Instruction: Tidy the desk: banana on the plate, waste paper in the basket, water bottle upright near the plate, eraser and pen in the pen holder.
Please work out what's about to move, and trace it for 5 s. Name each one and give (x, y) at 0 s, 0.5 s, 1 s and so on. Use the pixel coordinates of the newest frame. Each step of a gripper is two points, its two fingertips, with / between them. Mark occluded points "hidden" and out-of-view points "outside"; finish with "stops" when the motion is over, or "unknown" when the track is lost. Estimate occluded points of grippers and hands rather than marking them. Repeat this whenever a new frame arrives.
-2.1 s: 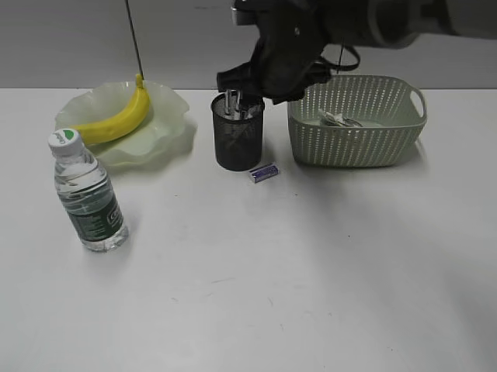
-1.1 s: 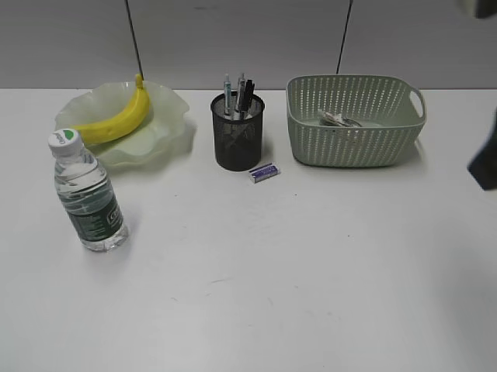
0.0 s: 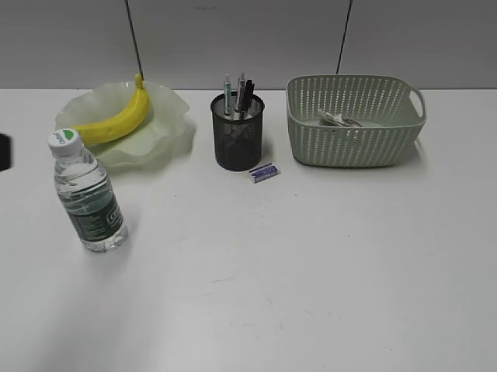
robot's left gripper: outside (194, 149)/(220, 149) (247, 150)/(271, 145) (242, 168)/(276, 157) (260, 153)/(292, 140) (249, 159)/(278, 154) (266, 155)/(296, 145) (253, 164)/(293, 150) (244, 164)/(282, 149) (248, 174)/(286, 160) (239, 172)/(274, 162)

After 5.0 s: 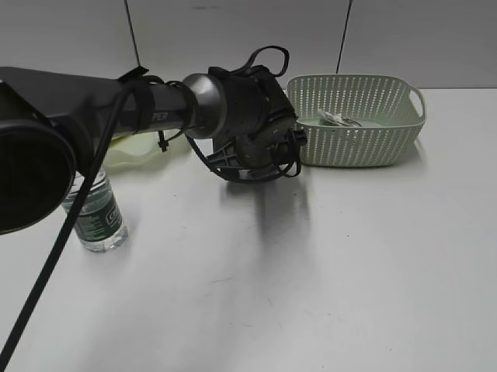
small purple and white eraser: (262, 172) (260, 172) (259, 172) (260, 173) (272, 175) (276, 173) (274, 175) (273, 177) hidden hidden hidden
robot's left gripper: (239, 172)/(274, 161) (242, 170)/(276, 161) (255, 173)/(268, 169) (254, 174)/(268, 170) (269, 168)/(299, 169) (275, 158)/(304, 166) (268, 164)/(296, 172) (266, 175)/(276, 178) (264, 165)/(275, 168) (261, 139)/(272, 142) (245, 92)/(257, 94)

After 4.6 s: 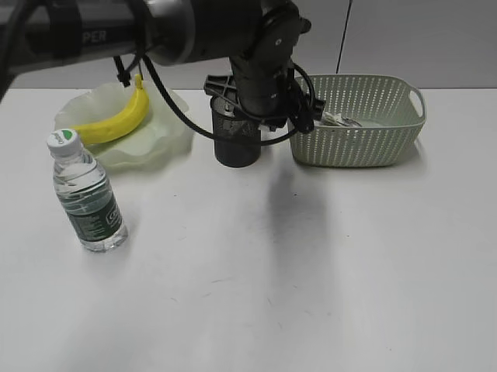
robot's left gripper: (261, 122)/(273, 125) (232, 84)/(243, 86) (221, 84)/(232, 83) (221, 90)/(235, 89) (212, 99)/(234, 97) (169, 53)/(195, 53) outside outside outside stops

